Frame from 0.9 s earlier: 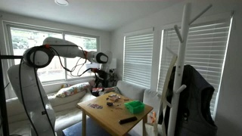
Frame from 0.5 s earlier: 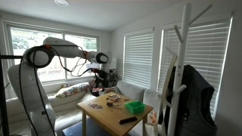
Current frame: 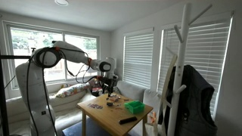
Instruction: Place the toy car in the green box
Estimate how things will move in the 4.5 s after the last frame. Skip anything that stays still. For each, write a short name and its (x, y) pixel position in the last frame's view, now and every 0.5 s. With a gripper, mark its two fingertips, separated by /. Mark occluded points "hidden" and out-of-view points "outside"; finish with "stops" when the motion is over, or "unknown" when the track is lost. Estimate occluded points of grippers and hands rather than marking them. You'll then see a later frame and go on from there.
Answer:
small dark toy car: (110, 104) (110, 104) (110, 104) (110, 104) (110, 102) (115, 94) (129, 99) (136, 103) stops
gripper: (109, 97)/(104, 94) (110, 104)/(106, 100) (111, 105)/(108, 102) (111, 105)/(108, 103) (111, 104)/(110, 103) (114, 94)/(112, 93) (132, 100)/(130, 100) (138, 103)/(136, 103) (134, 103)/(133, 103) (135, 102)/(134, 101)

